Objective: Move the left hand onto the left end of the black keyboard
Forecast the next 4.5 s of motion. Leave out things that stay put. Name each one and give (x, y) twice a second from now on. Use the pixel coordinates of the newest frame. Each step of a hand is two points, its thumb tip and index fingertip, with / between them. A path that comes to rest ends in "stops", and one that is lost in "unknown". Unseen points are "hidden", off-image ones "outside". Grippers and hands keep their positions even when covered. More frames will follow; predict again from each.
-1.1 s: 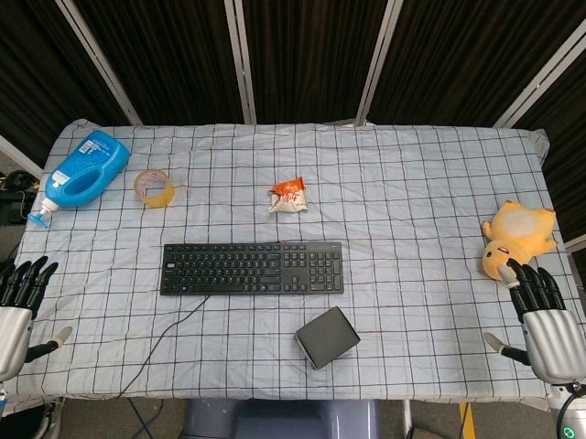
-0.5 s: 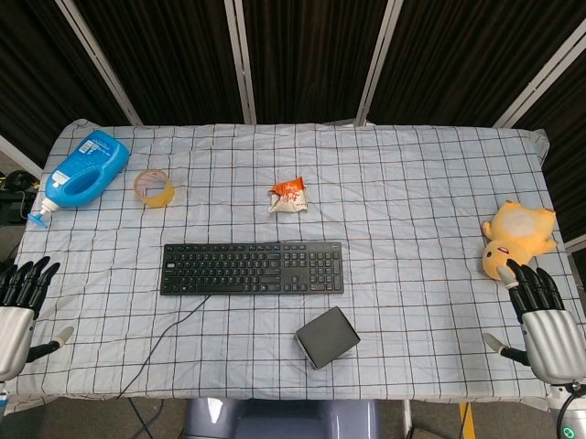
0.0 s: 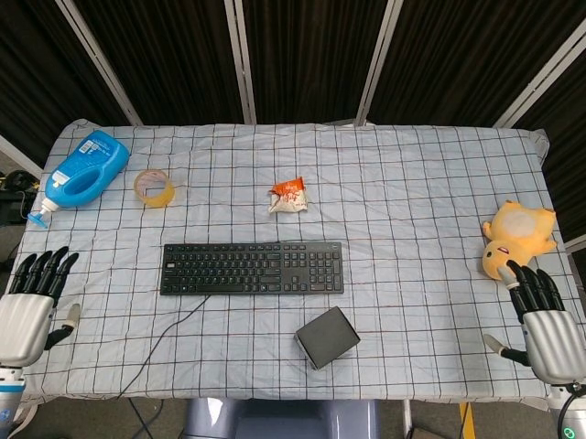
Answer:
left robot hand: (77, 306)/(77, 254) (103, 293)/(123, 252) (136, 294)/(154, 260) (153, 299)/(168, 271) (162, 297)/(177, 272) (163, 295)/(178, 274) (170, 296)/(185, 276) stops

